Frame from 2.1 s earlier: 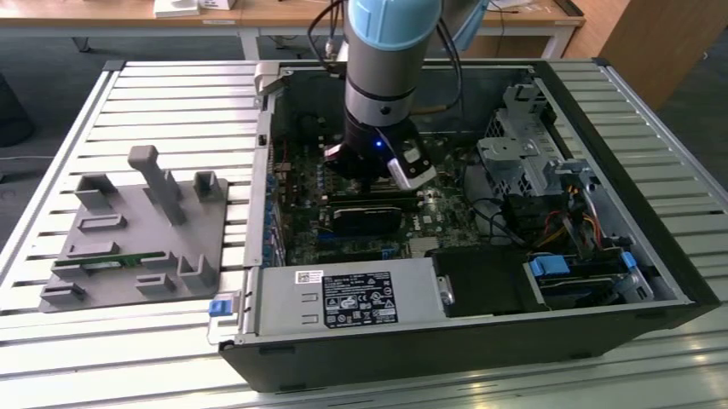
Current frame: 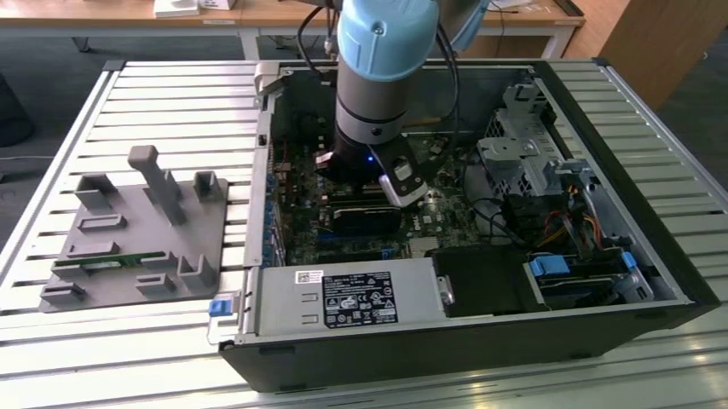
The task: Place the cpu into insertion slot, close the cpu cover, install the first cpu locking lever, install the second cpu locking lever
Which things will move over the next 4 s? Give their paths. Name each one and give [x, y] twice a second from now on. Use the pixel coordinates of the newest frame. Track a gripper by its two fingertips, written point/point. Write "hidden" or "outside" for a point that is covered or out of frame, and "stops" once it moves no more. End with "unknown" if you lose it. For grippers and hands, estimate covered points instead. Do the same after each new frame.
gripper: [356, 196]/[356, 196] [355, 196]/[355, 196] [353, 196]/[353, 196] [352, 195]/[351, 195] [351, 193]/[351, 193] [350, 192]/[350, 192] [350, 190]/[349, 190] [350, 185]/[350, 185] [350, 181]/[350, 181]

